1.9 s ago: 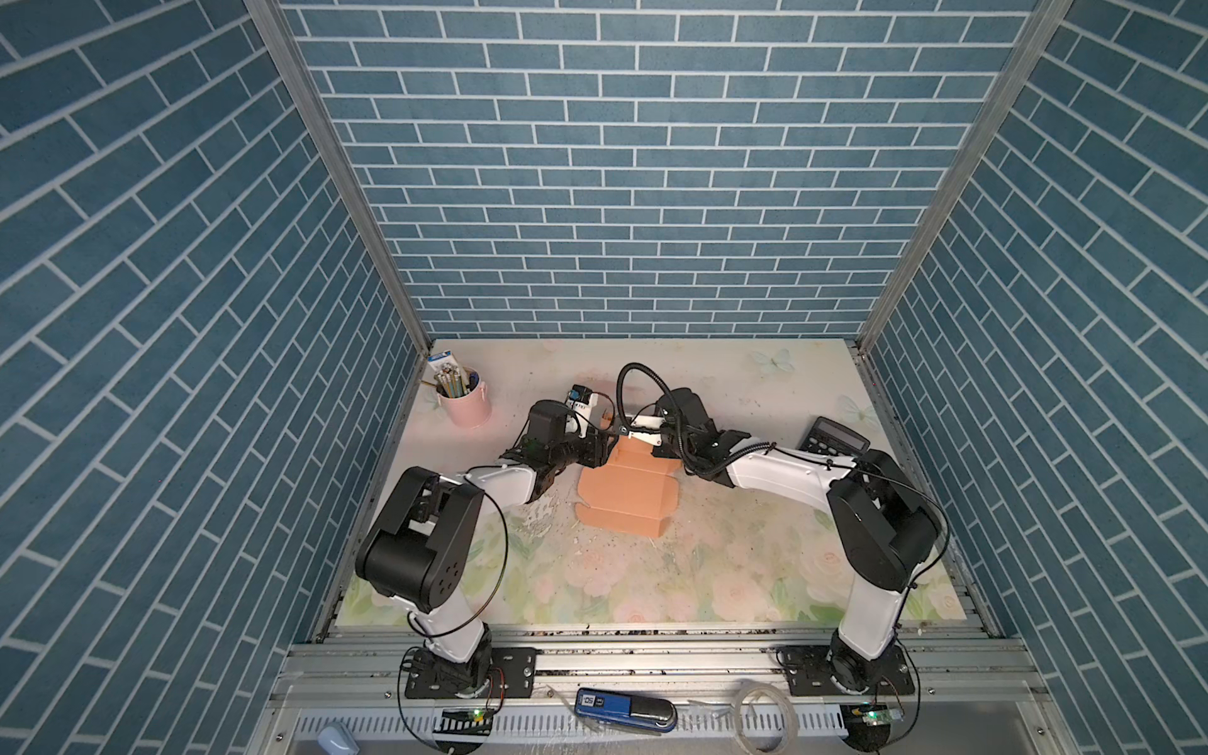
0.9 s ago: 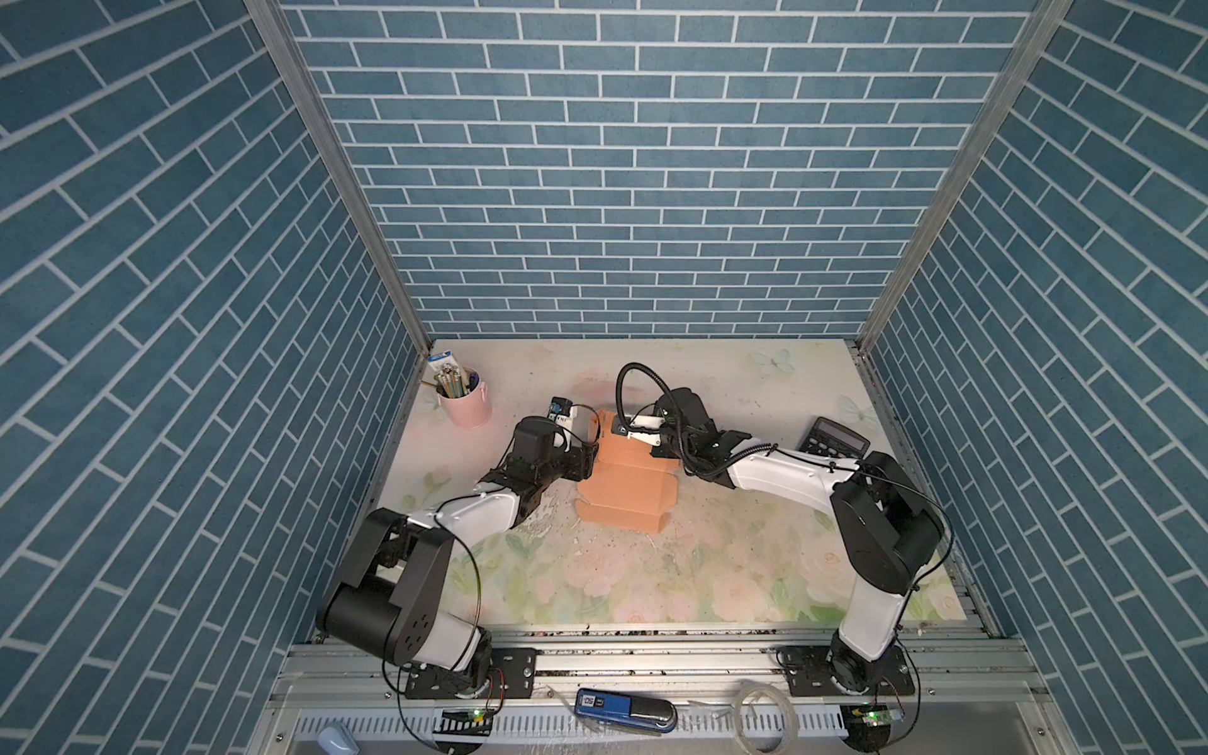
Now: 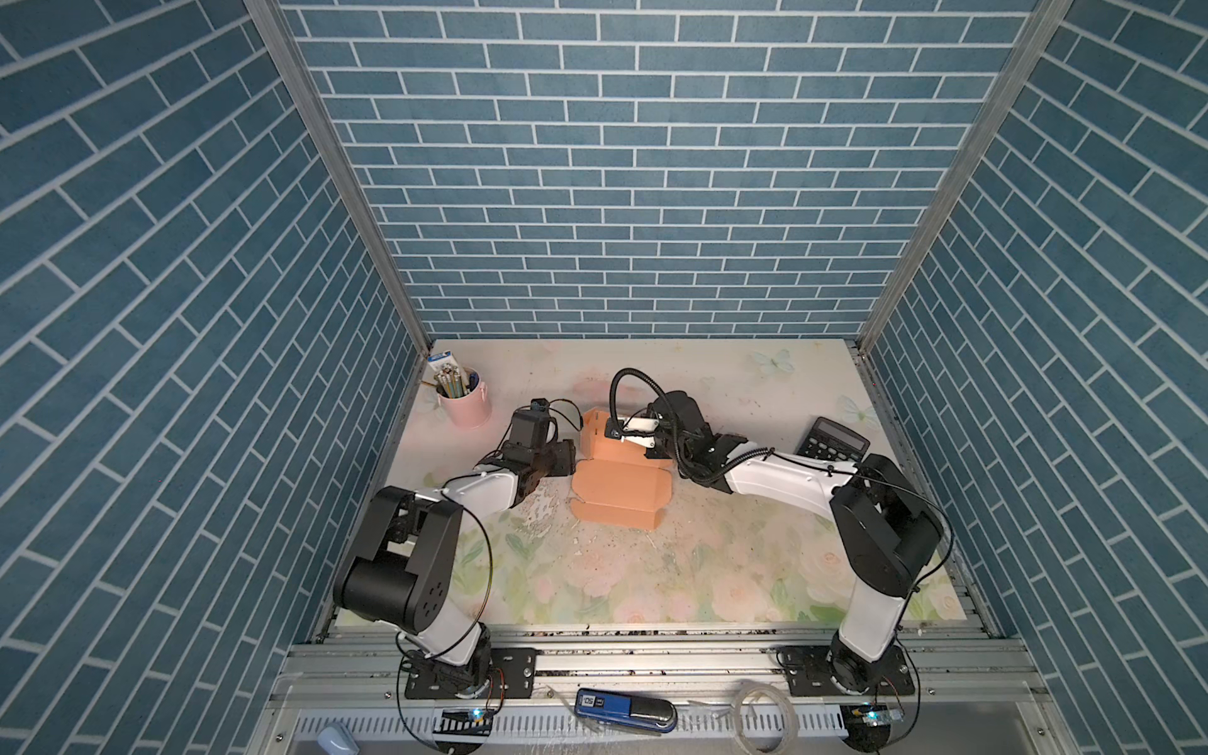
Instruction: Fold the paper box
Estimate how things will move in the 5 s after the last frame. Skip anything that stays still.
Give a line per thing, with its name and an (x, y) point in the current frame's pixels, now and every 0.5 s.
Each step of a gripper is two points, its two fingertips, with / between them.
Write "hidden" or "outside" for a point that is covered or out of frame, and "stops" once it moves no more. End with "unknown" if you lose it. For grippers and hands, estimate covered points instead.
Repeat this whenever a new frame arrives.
robot's left gripper: (547, 452)/(575, 450) (575, 434)/(598, 438) (578, 433)/(601, 440) (586, 428)/(609, 439) (574, 413)/(599, 423) (523, 433)/(550, 430) (548, 426)/(575, 426) (562, 437)/(587, 441) (575, 432)/(598, 441) (589, 429)/(610, 441) (589, 424)/(612, 436)

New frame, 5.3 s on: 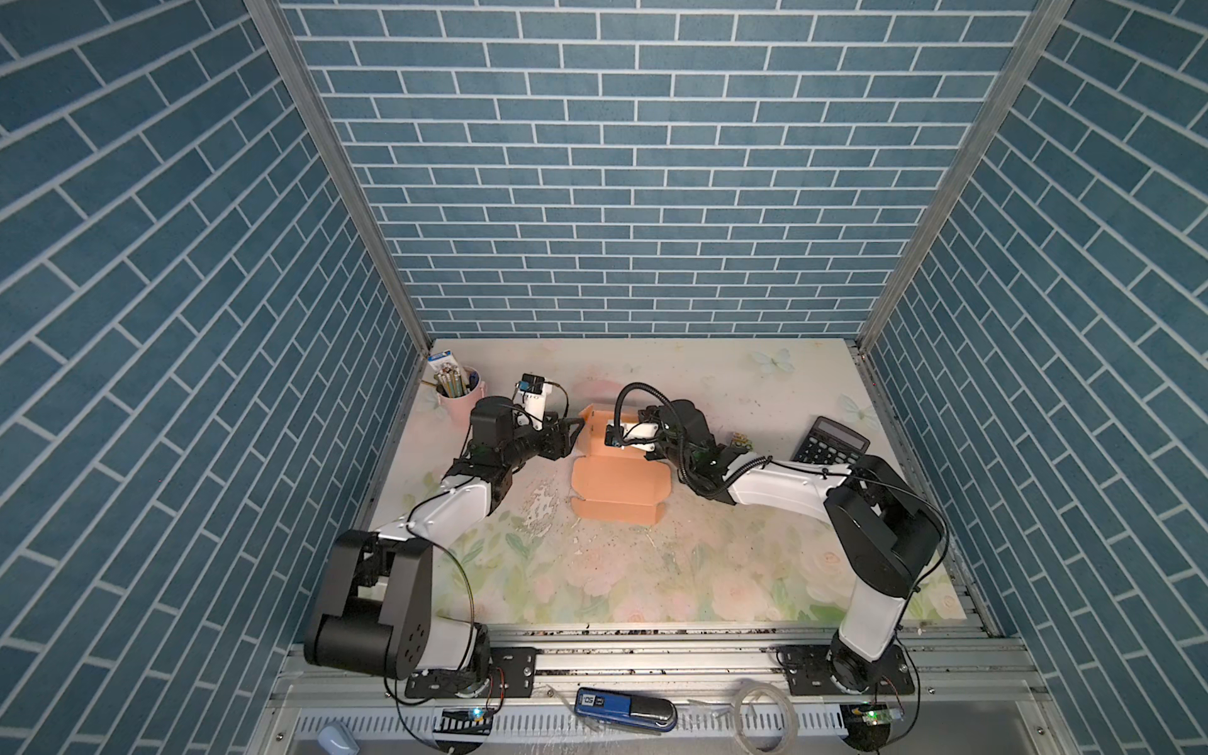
robot's left gripper: (560, 416)/(584, 422) (540, 429)/(566, 428) (550, 441)/(578, 443) (566, 439)/(592, 446) (578, 433)/(597, 439) (582, 430)/(592, 432) (572, 426)/(592, 431) (576, 425)/(590, 429) (584, 426)/(588, 427) stops

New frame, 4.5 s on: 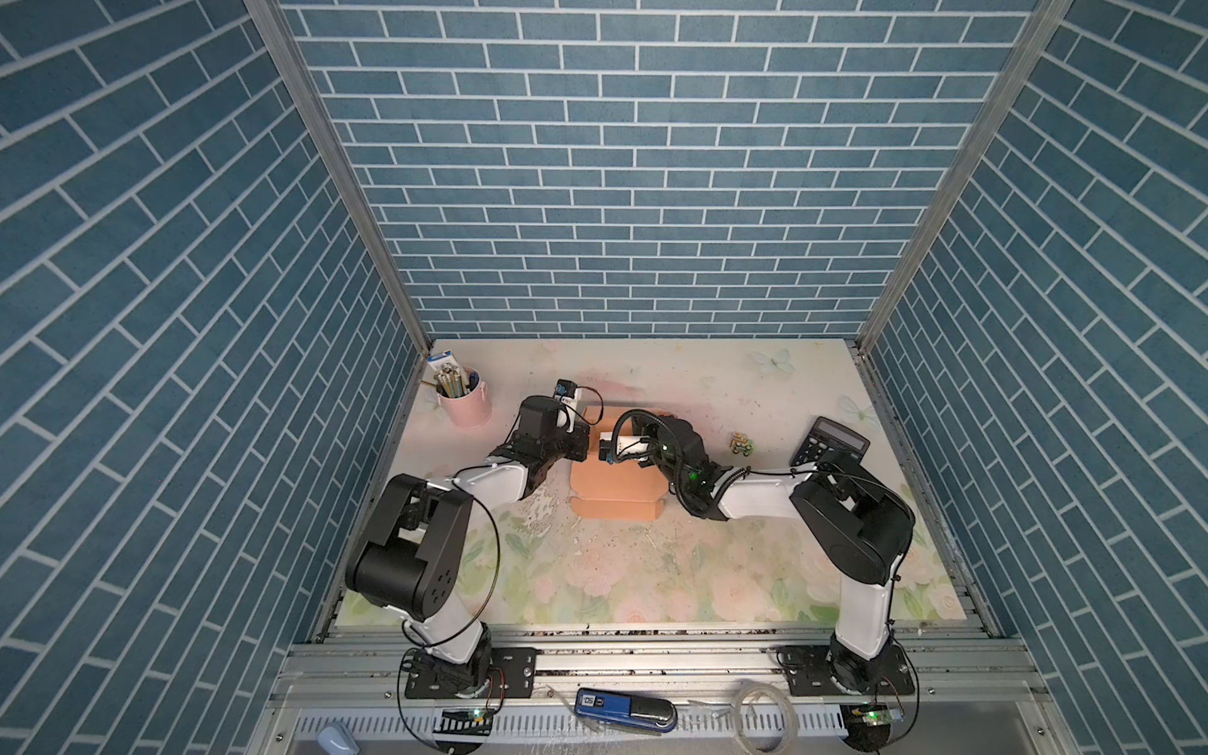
robot's right gripper: (634, 415)/(634, 415) (642, 413)/(650, 399) (699, 400)/(711, 391) (676, 429)/(685, 421) (660, 427)/(667, 418) (648, 432)/(655, 423) (645, 434)/(653, 425) (652, 420)/(655, 417) (658, 421)/(659, 421) (667, 412)/(668, 412) (668, 409)/(669, 409)

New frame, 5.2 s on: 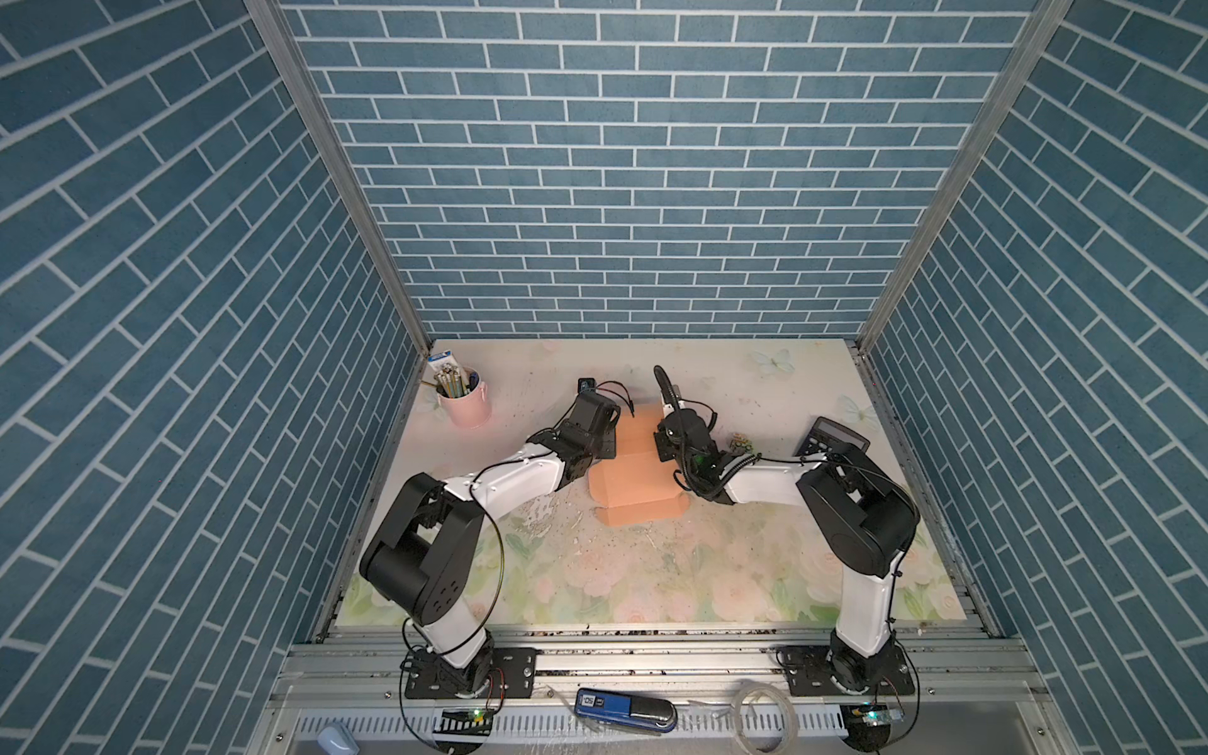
orange paper box: (636, 466) (636, 470) (635, 471) (635, 471) (634, 472) (636, 467) (638, 460) (641, 452) (643, 446) (647, 435) (664, 430)
robot's left gripper: (596, 432)/(598, 432) (596, 436)/(597, 436) (595, 438)/(597, 438) (595, 440)/(597, 440) (595, 438)/(597, 438) (594, 436)/(595, 436) (587, 436)/(588, 436) (587, 436)/(587, 436) (590, 437)/(591, 436) (573, 445)/(595, 430) (574, 408)/(606, 405)
robot's right gripper: (664, 421)/(677, 417) (670, 439)/(688, 431) (665, 442)/(680, 435) (667, 440)/(681, 435) (687, 449)/(702, 447) (708, 466)/(721, 474) (707, 467)/(720, 478) (676, 483)/(692, 491) (662, 476)/(671, 479) (670, 460)/(671, 460) (689, 446)/(690, 446)

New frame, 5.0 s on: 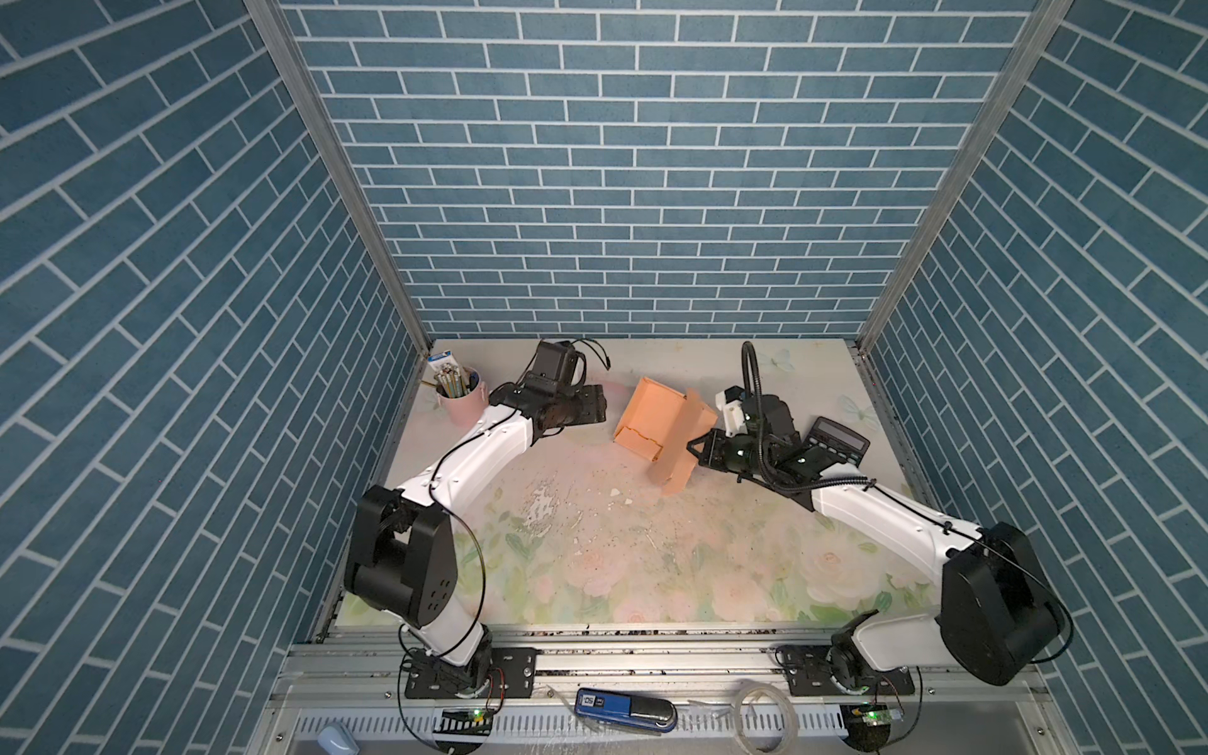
orange paper box: (664, 430) (674, 440) (664, 449) (664, 444) (662, 444) (662, 444) (674, 444) (670, 431) (643, 416) (620, 407) (631, 411)
robot's left gripper: (574, 408)/(606, 405) (618, 405)/(645, 425) (658, 394)/(674, 419) (672, 392)/(682, 415) (679, 386)/(685, 400) (682, 393)/(685, 401) (685, 406)/(685, 406) (670, 395)/(670, 395) (617, 388)/(617, 388) (577, 406)/(578, 405) (591, 417)/(592, 417)
robot's right gripper: (689, 446)/(690, 446) (703, 445)/(704, 445) (700, 452)/(700, 453) (700, 443)/(701, 444) (701, 442)/(701, 442) (702, 442)/(702, 442) (704, 441)/(705, 441) (706, 418)/(725, 420) (746, 406)/(764, 414) (715, 419)/(729, 426) (676, 420)/(689, 421)

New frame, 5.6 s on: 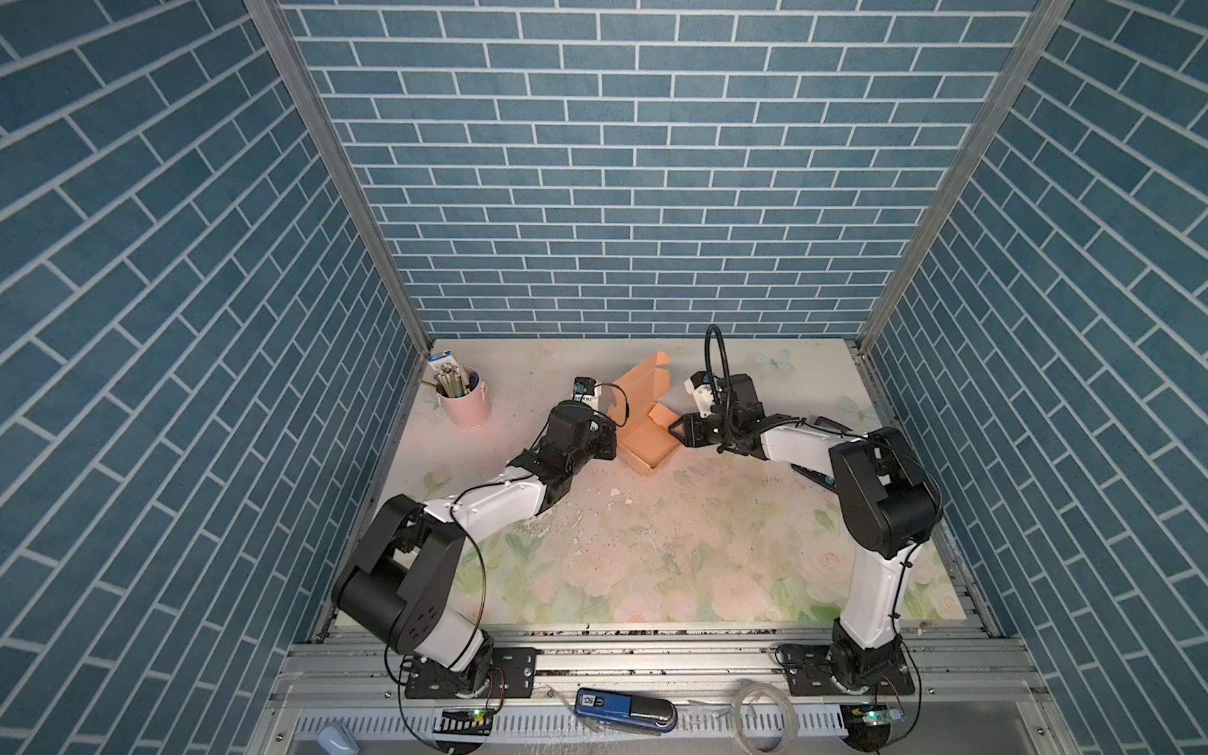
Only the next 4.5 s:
robot's left gripper: (610, 421)/(610, 421) (616, 430)/(616, 430) (617, 435)/(617, 435) (610, 433)/(610, 433) (604, 433)/(604, 433) (603, 436)/(604, 437) stops

